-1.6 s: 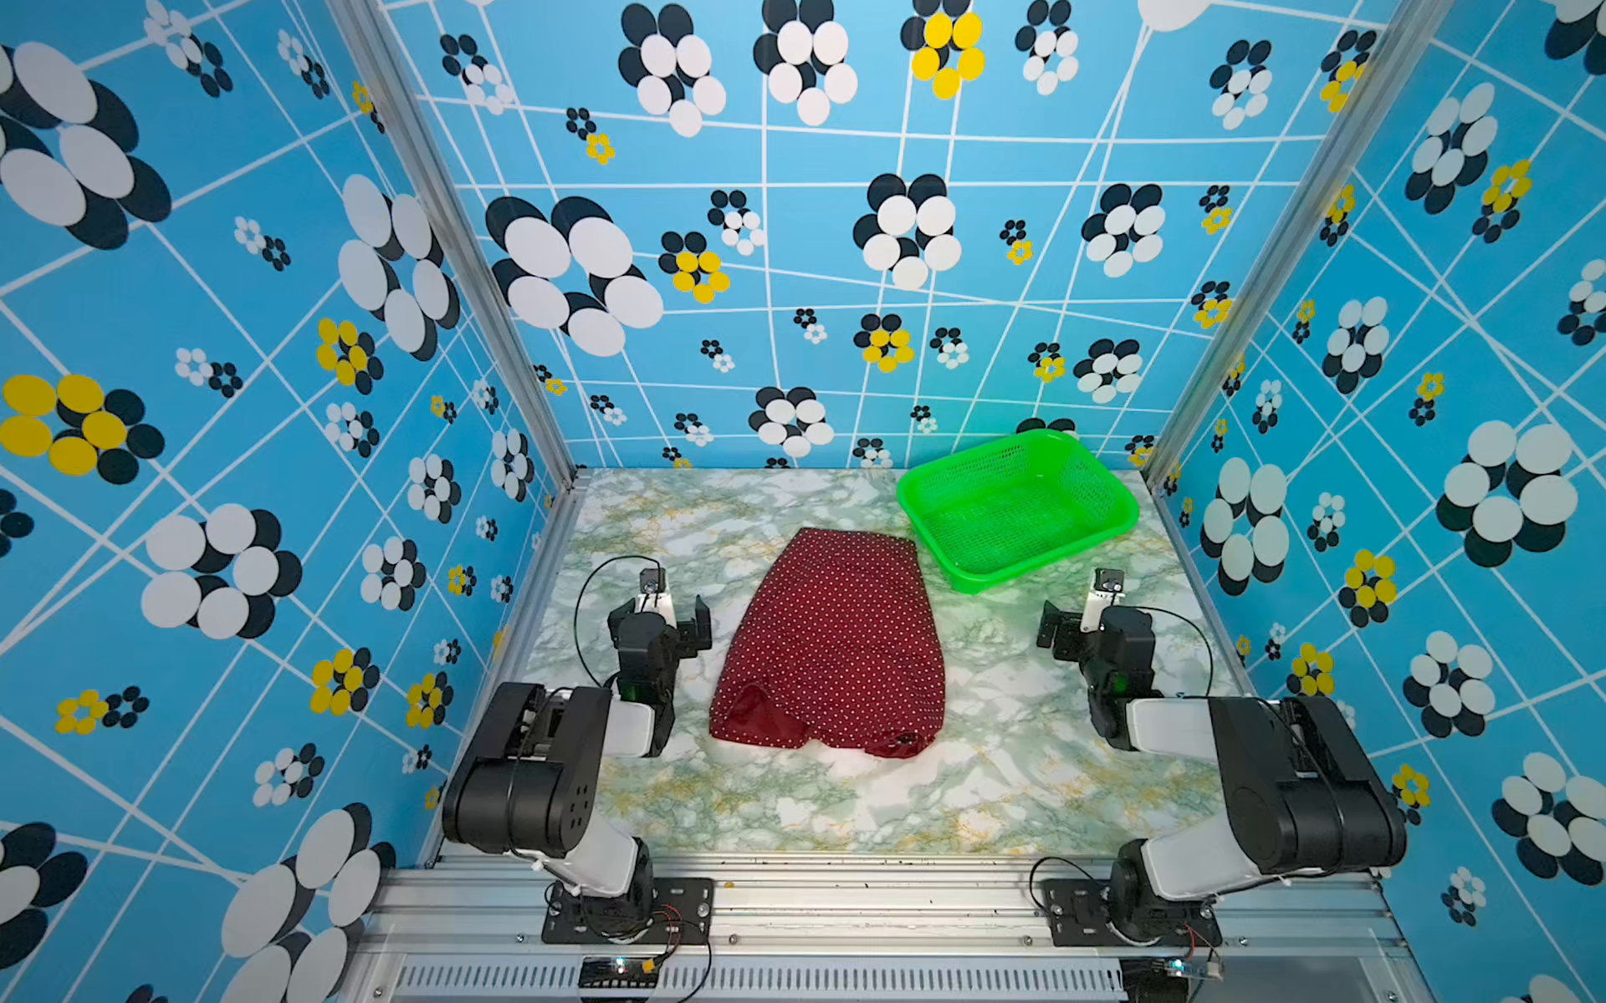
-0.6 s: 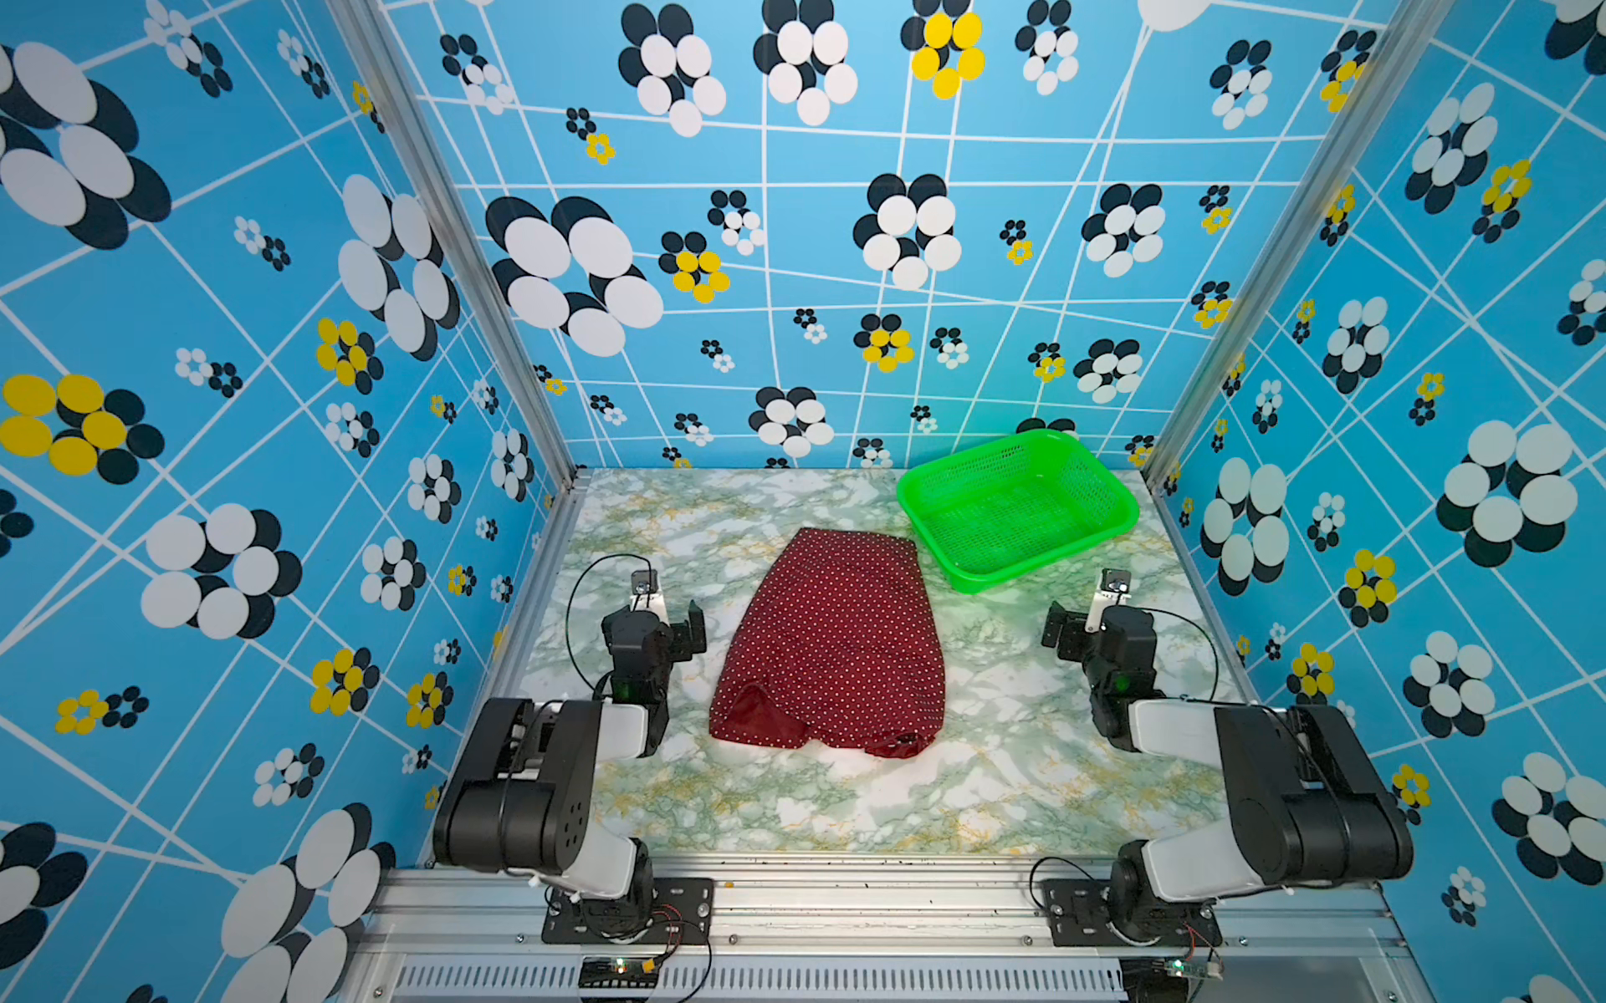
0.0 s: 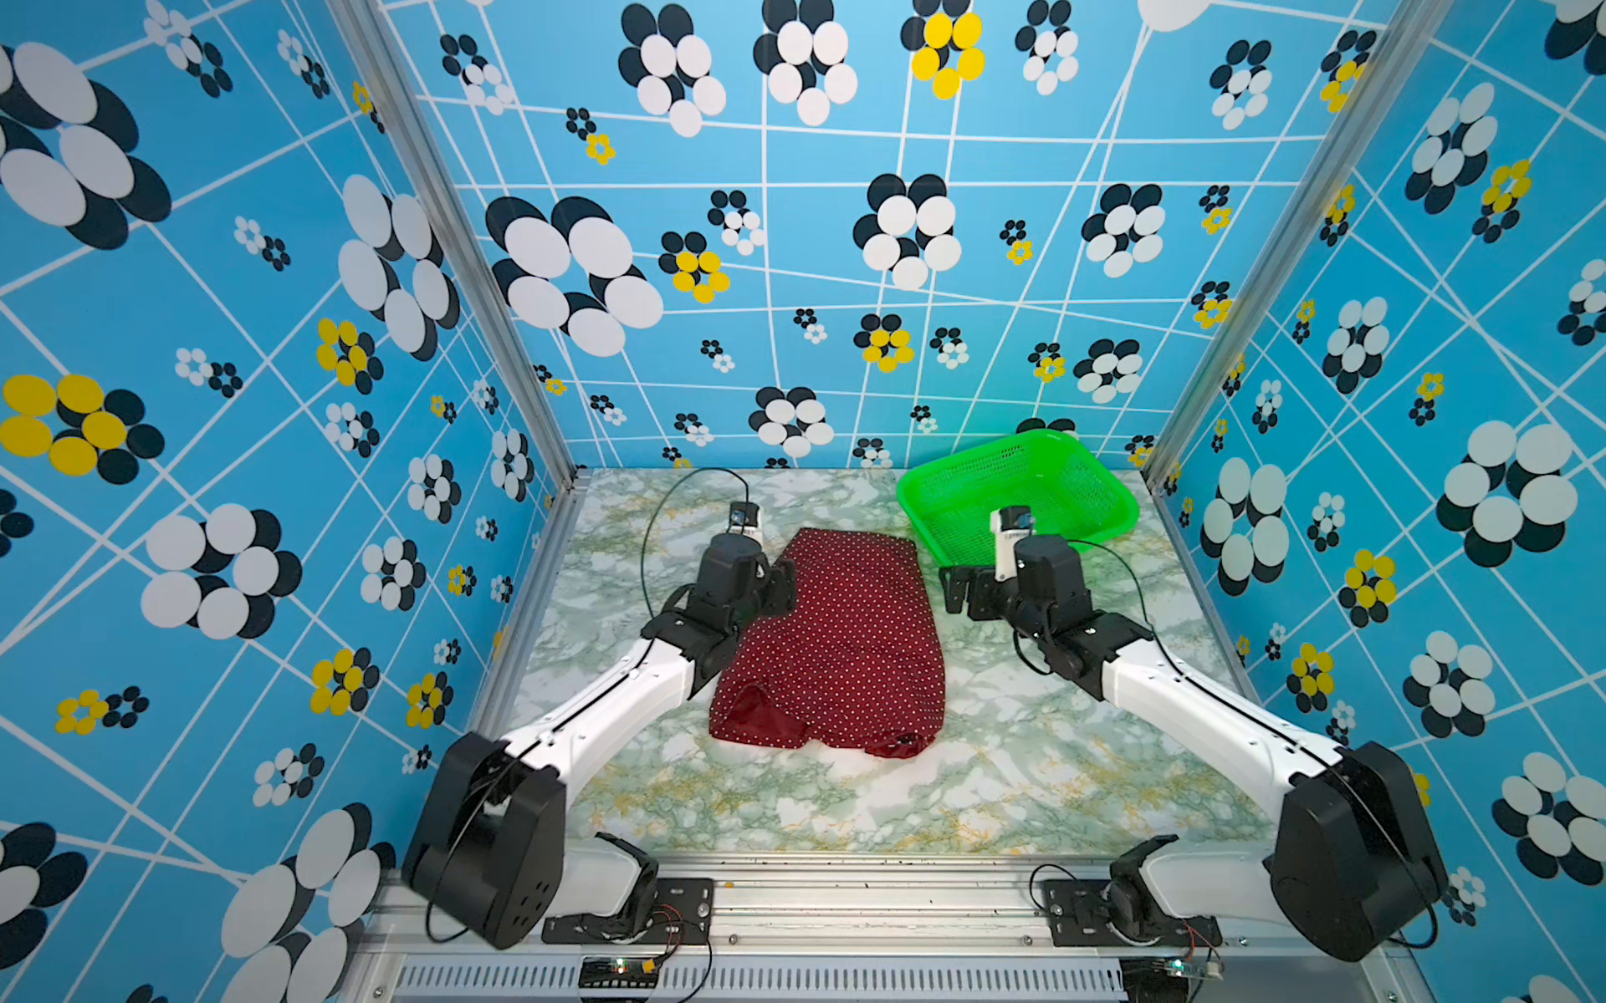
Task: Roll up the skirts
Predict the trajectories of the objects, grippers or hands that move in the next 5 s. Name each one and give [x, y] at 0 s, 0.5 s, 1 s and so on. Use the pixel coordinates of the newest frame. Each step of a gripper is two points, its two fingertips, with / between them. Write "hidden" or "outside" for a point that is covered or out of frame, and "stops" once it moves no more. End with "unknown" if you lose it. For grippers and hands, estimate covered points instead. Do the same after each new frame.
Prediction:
red polka-dot skirt: [836, 647] [836, 644] [836, 639] [791, 597] [746, 555] [787, 592] [781, 596] [780, 597] [780, 597] [780, 596] [773, 572]
robot's left gripper: [746, 561]/[790, 564] [749, 640]/[794, 638] [785, 604]/[787, 604] [722, 489]/[724, 489] [831, 491]/[833, 491] [858, 529]/[894, 535] [715, 527]/[748, 517] [706, 530]/[739, 519] [703, 517]/[735, 505] [721, 510]/[745, 501] [733, 498]/[734, 498]
robot's right gripper: [942, 571]/[1000, 569] [889, 673]/[944, 667] [901, 669]/[953, 663] [883, 624]/[937, 617] [898, 574]/[946, 584] [934, 553]/[982, 569] [834, 519]/[882, 519] [788, 559]/[831, 564] [787, 564]/[830, 572] [789, 573]/[830, 582] [813, 587]/[814, 587]

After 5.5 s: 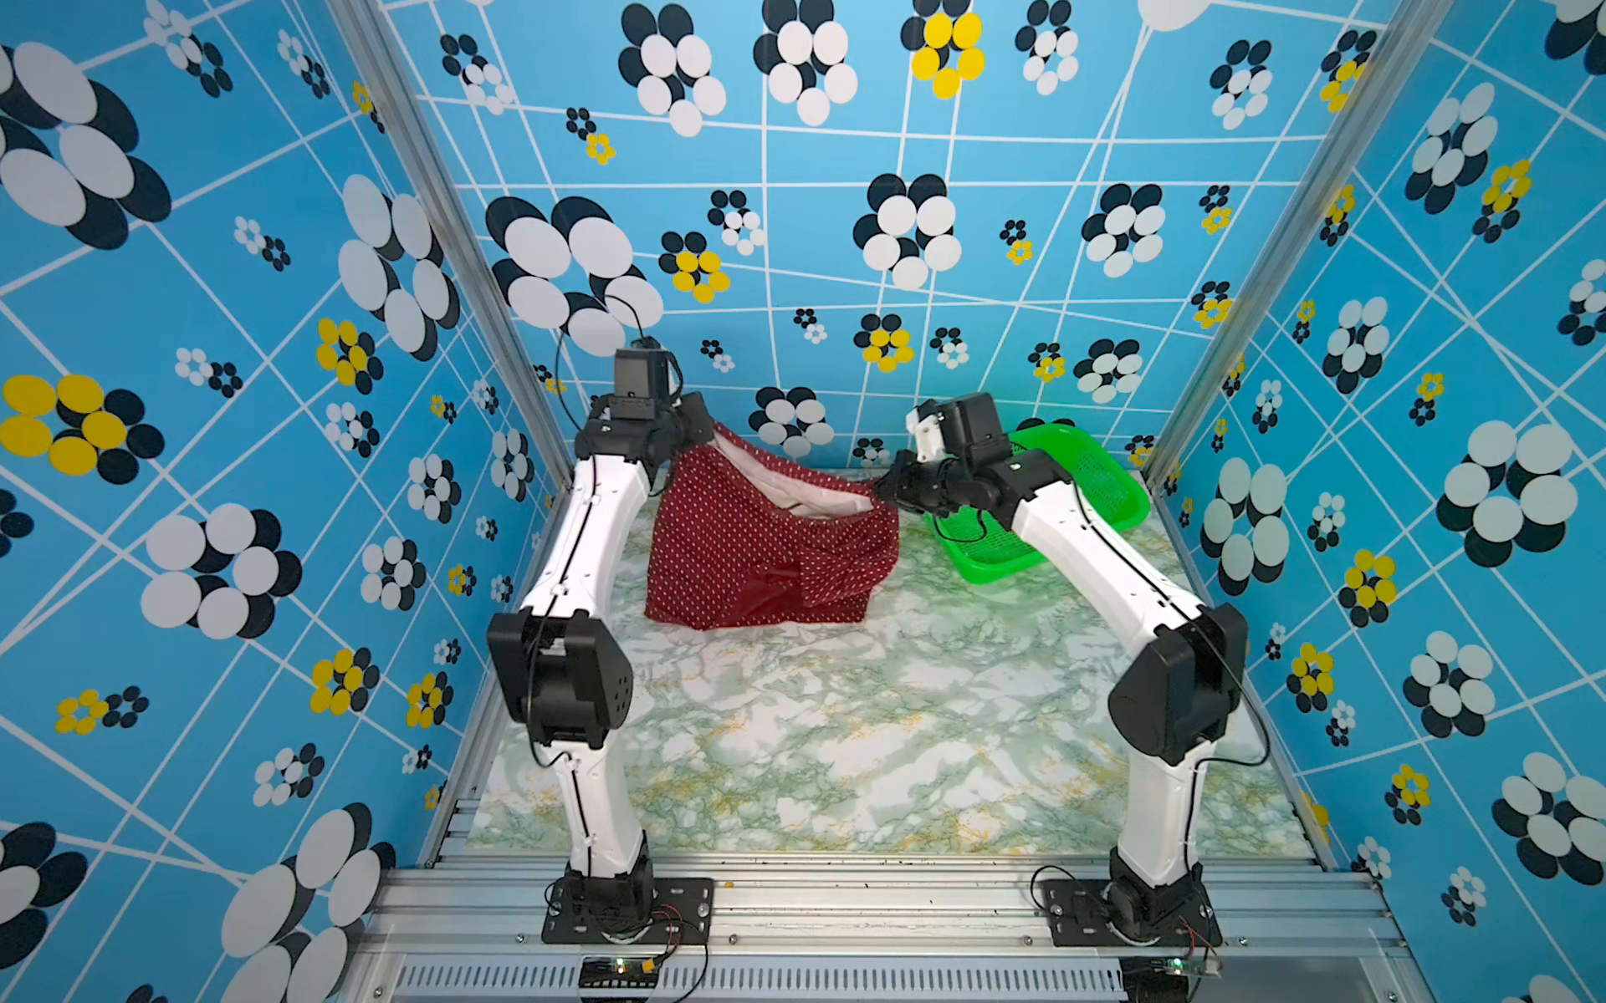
red polka-dot skirt: [765, 539] [801, 483] [797, 497] [806, 474] [788, 602] stops
robot's left gripper: [691, 418]/[693, 418] [646, 399]/[647, 398] [673, 359]/[675, 359] [655, 502]/[679, 497] [647, 639]/[702, 620] [646, 540]/[681, 523] [644, 532]/[678, 519] [653, 547]/[682, 537] [667, 541]/[669, 540] stops
robot's right gripper: [873, 490]/[874, 490] [921, 440]/[922, 440] [913, 358]/[914, 359] [900, 453]/[908, 459] [936, 646]/[987, 655] [856, 563]/[906, 560] [808, 575]/[859, 565] [780, 600]/[830, 585] [774, 623]/[823, 604] [664, 699]/[710, 662] [656, 715]/[698, 675]

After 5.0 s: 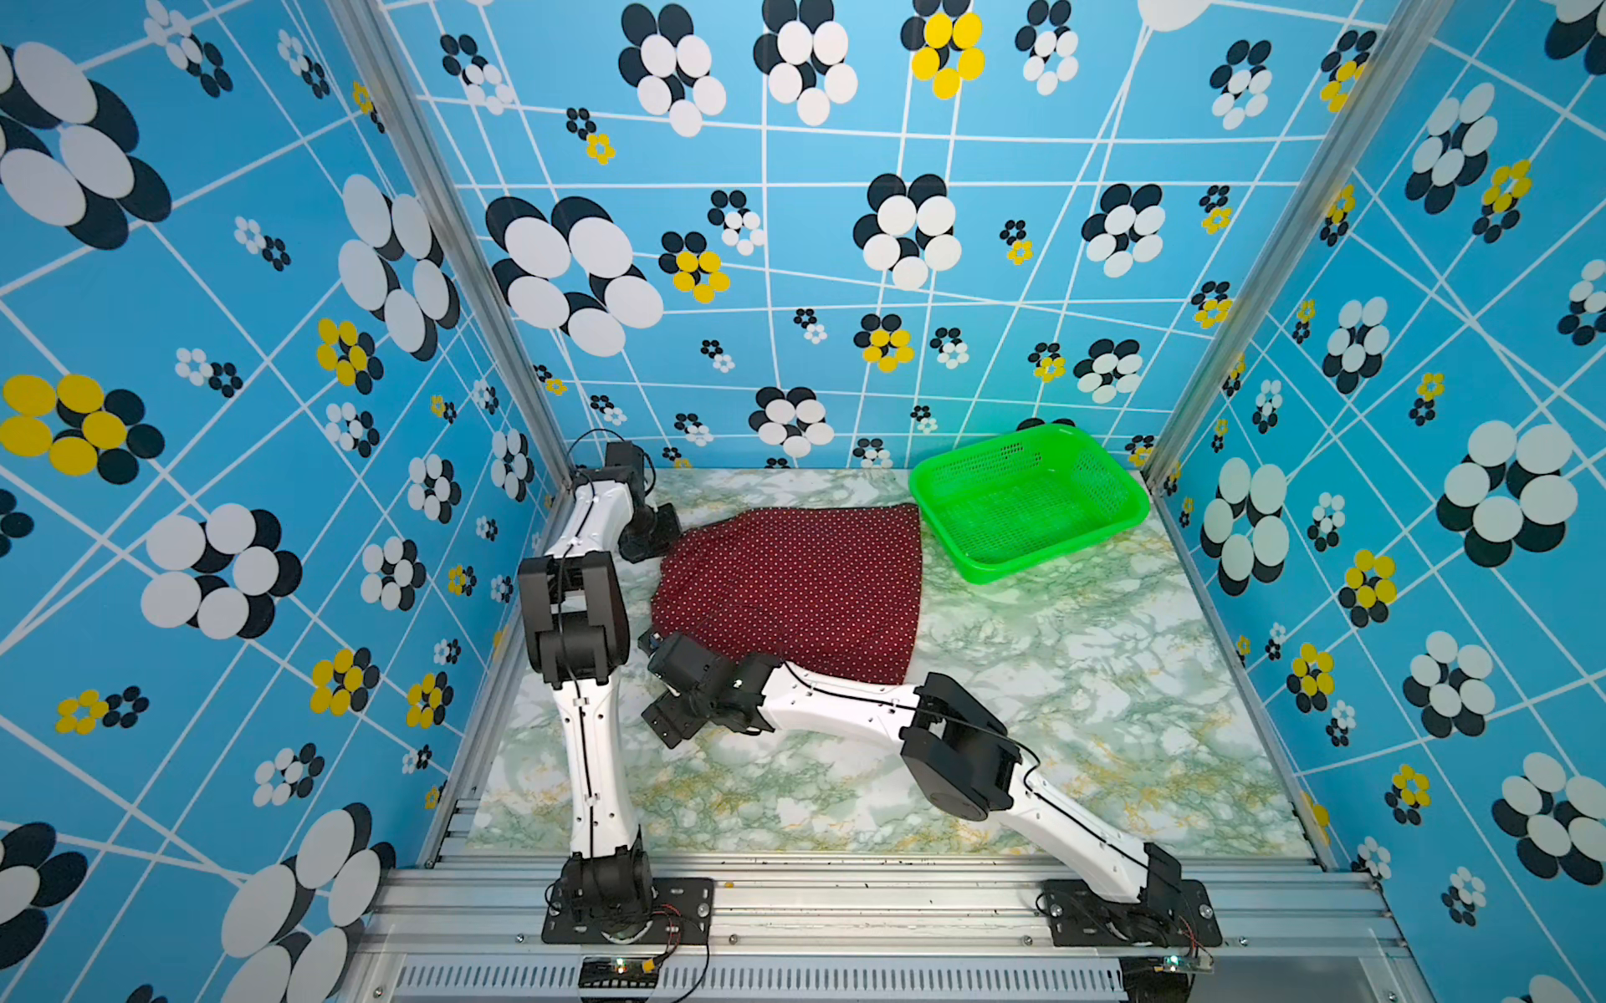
robot's left gripper: [670, 551]/[671, 550] [652, 534]/[654, 533] [626, 527]/[629, 527] [691, 491]/[693, 491] [739, 486]/[741, 486] [745, 477]/[789, 480] [795, 521]/[829, 571] [798, 645]/[799, 705] [802, 664]/[795, 721] [814, 634]/[814, 684] [839, 660]/[839, 671]
robot's right gripper: [654, 716]/[698, 675] [698, 691]/[700, 690] [724, 713]/[726, 711] [809, 648]/[810, 647] [850, 620]/[851, 620] [851, 629]/[901, 627] [903, 590]/[954, 598] [920, 604]/[968, 616] [924, 595]/[972, 606] [935, 598]/[981, 611] [943, 595]/[989, 609]

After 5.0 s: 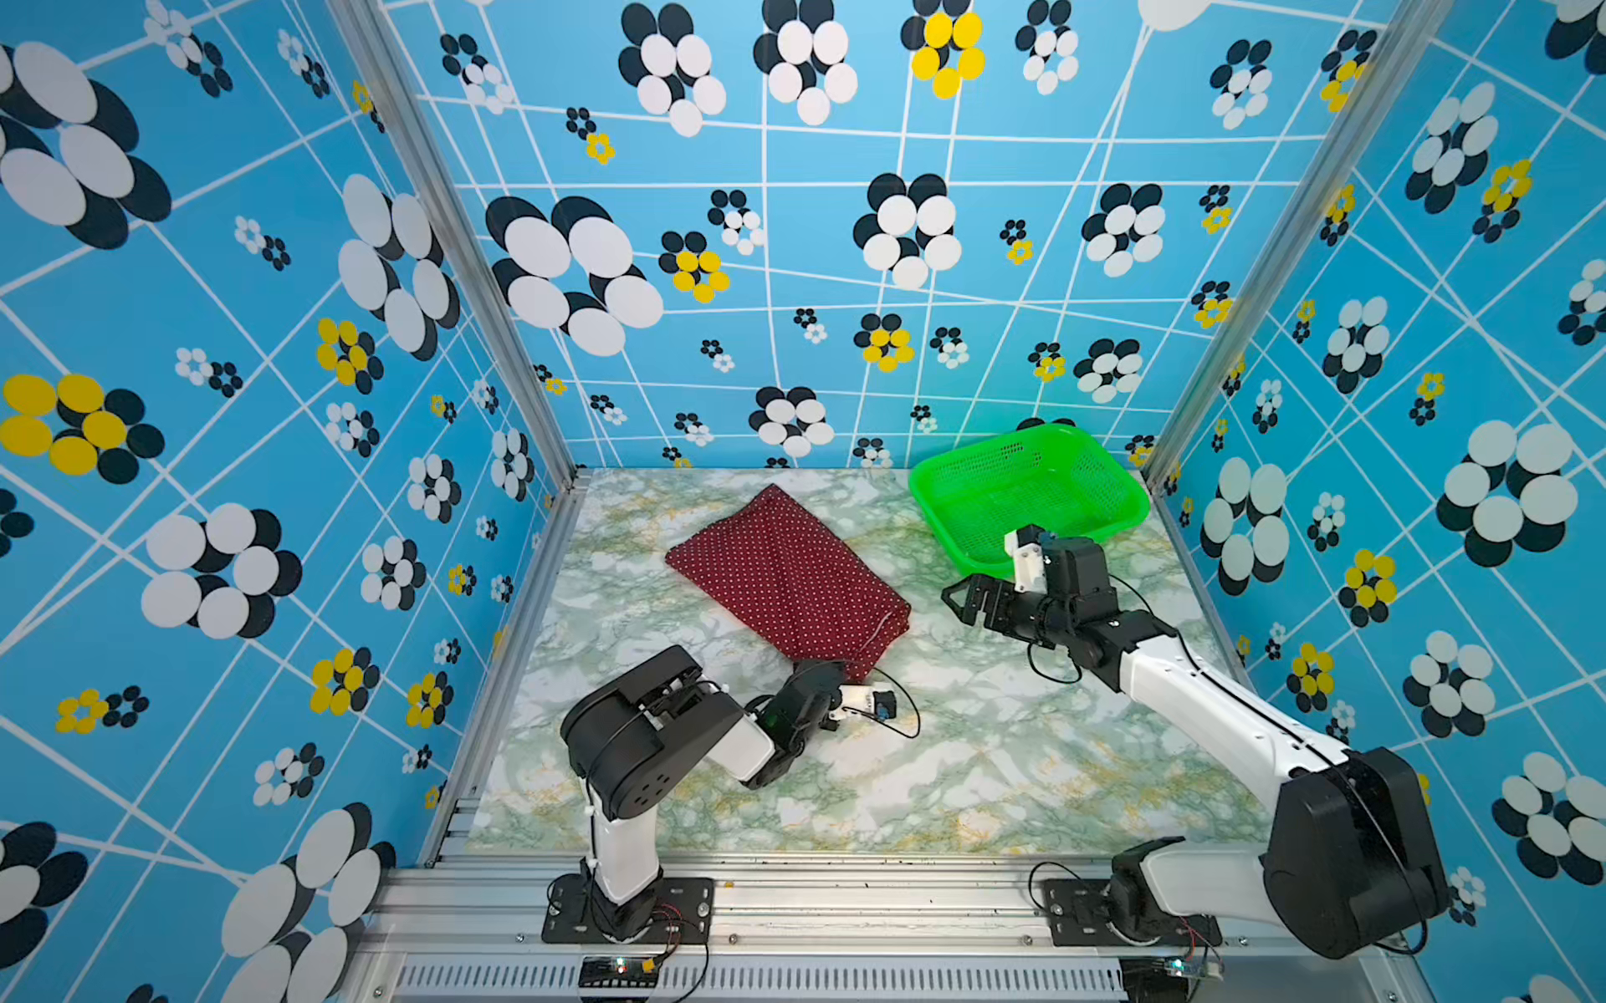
red polka-dot skirt: [790, 584] [803, 602] [803, 610] [795, 604] [791, 601] [785, 597] [776, 592] [770, 589] [775, 594] [788, 604] [798, 617]
robot's left gripper: [839, 662]/[839, 671] [862, 657]/[864, 660] [849, 708]/[851, 709] [836, 680]/[838, 680] [826, 671]/[828, 671] [819, 662]/[821, 661] [817, 660]/[818, 659] [805, 657]/[818, 650] [855, 662]/[886, 707] [868, 696]/[882, 744] [868, 673]/[880, 712]
robot's right gripper: [944, 595]/[989, 609] [943, 595]/[987, 611] [944, 608]/[988, 624] [930, 654]/[974, 668] [880, 654]/[913, 672] [850, 628]/[878, 645] [844, 617]/[862, 630] [848, 623]/[849, 624] [851, 621]/[853, 622] [856, 615]/[858, 616] [866, 640]/[868, 641]

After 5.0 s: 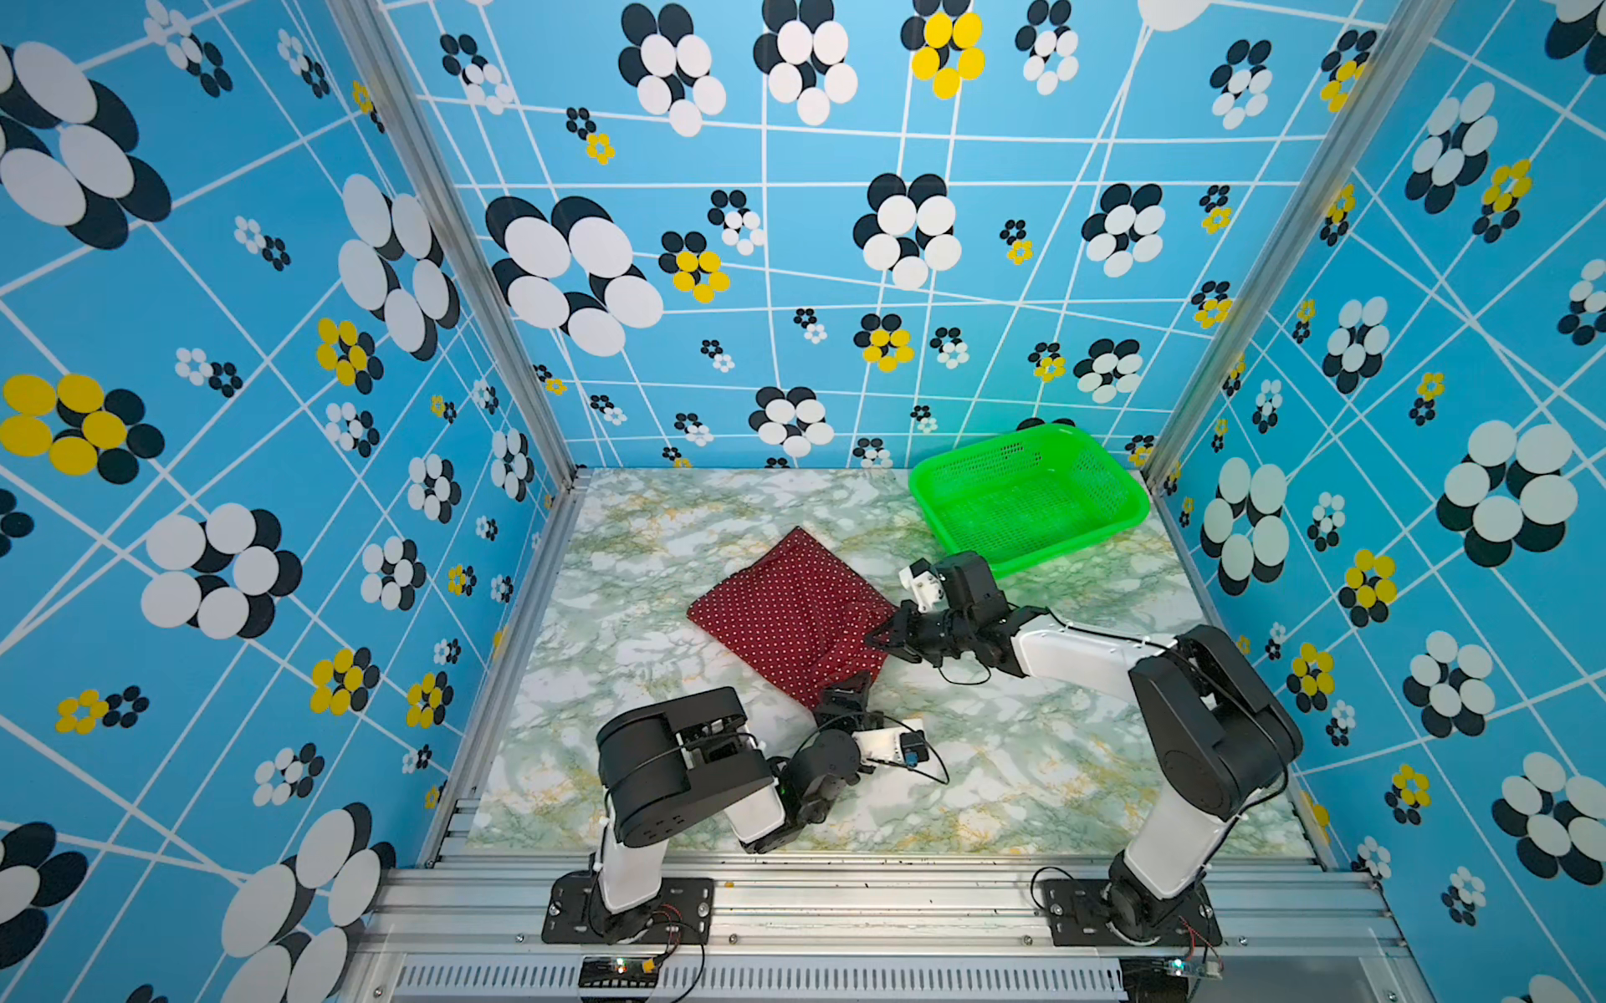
red polka-dot skirt: [798, 617] [812, 622] [822, 625] [828, 629] [826, 630] [821, 627] [812, 620] [813, 615] [823, 628] [832, 635] [841, 640]
robot's left gripper: [868, 673]/[880, 712] [865, 654]/[872, 671] [871, 664]/[873, 669] [853, 671]/[858, 674] [868, 675]/[872, 676] [871, 664]/[874, 664] [856, 653]/[871, 652] [878, 638]/[912, 694] [884, 684]/[896, 738] [869, 667]/[883, 718] [885, 676]/[888, 686]
robot's right gripper: [866, 640]/[868, 641] [892, 653]/[894, 654] [912, 616]/[939, 637] [934, 676]/[965, 698] [898, 674]/[923, 694] [878, 634]/[893, 652] [874, 632]/[875, 633] [876, 613]/[878, 615] [885, 636]/[887, 638] [890, 647]/[892, 649] [902, 658]/[904, 659]

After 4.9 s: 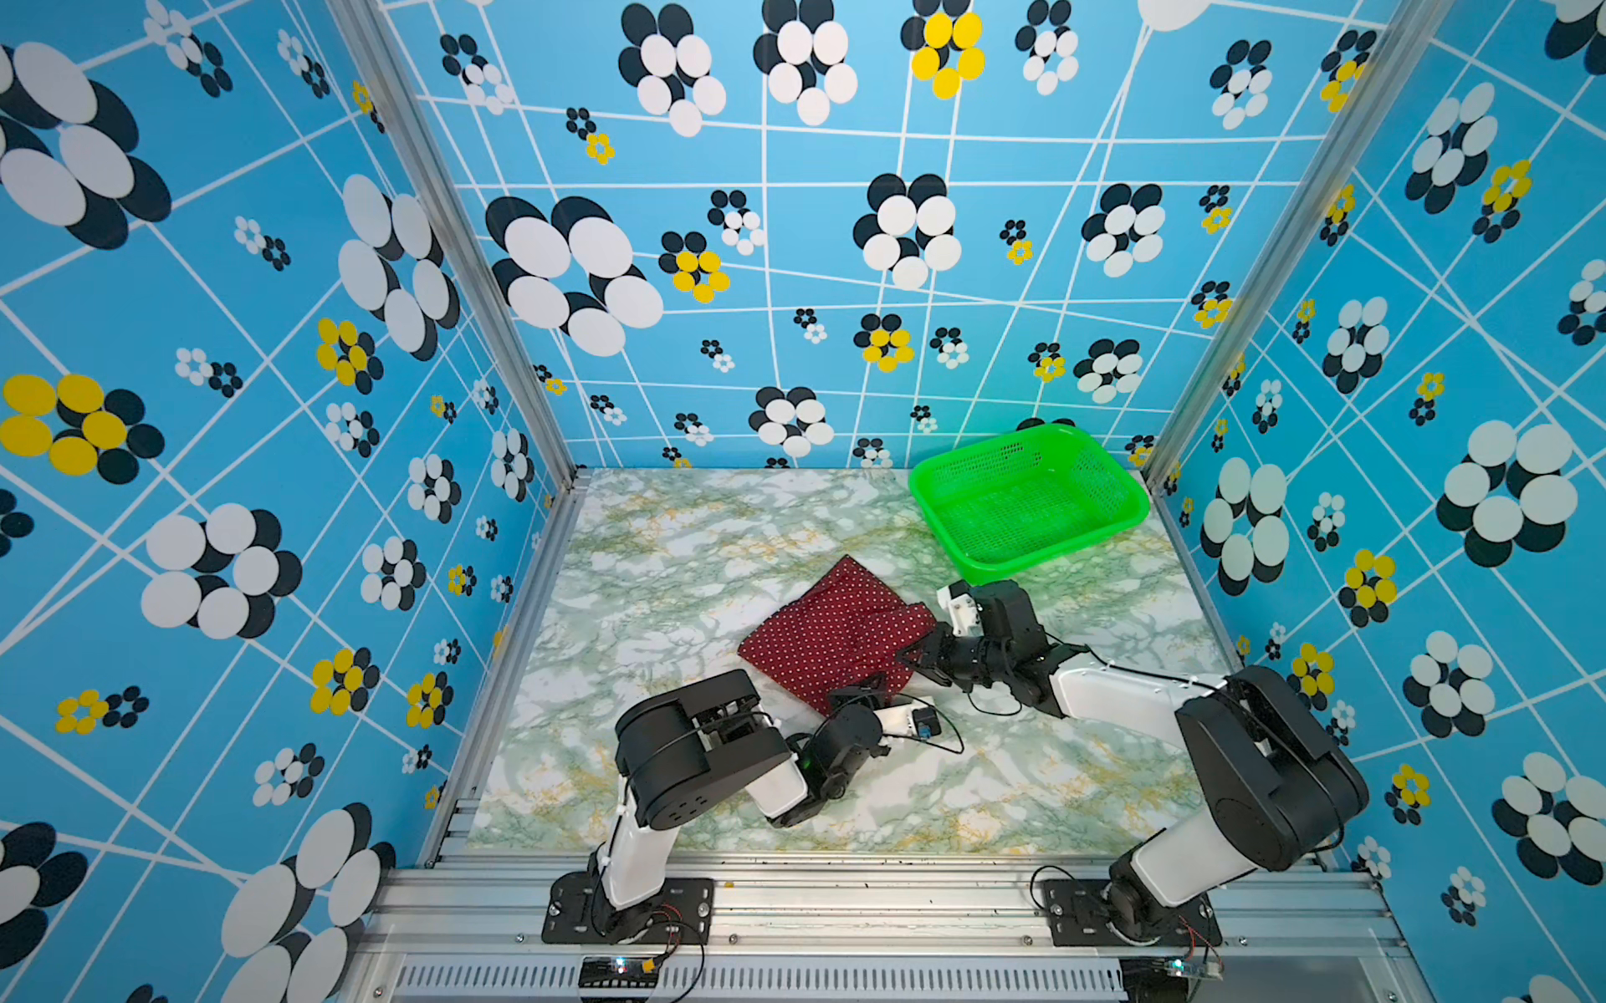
red polka-dot skirt: [838, 639] [850, 644] [864, 650] [876, 654] [876, 652] [866, 644] [865, 638] [865, 645] [876, 646] [885, 647] [921, 628]
robot's left gripper: [881, 674]/[887, 690] [889, 686]/[892, 695] [904, 678]/[911, 686] [877, 673]/[884, 676] [878, 670]/[884, 671] [876, 661]/[881, 662] [873, 642]/[922, 682] [900, 688]/[925, 747] [887, 663]/[913, 716] [889, 681]/[891, 687] [909, 644]/[914, 649]
robot's right gripper: [897, 655]/[899, 657] [907, 649]/[928, 664] [936, 628]/[961, 646] [938, 658]/[960, 677] [919, 646]/[935, 668] [889, 630]/[896, 640] [893, 630]/[897, 634] [900, 633]/[904, 637] [907, 634]/[911, 639] [912, 652]/[929, 666] [946, 637]/[974, 658]

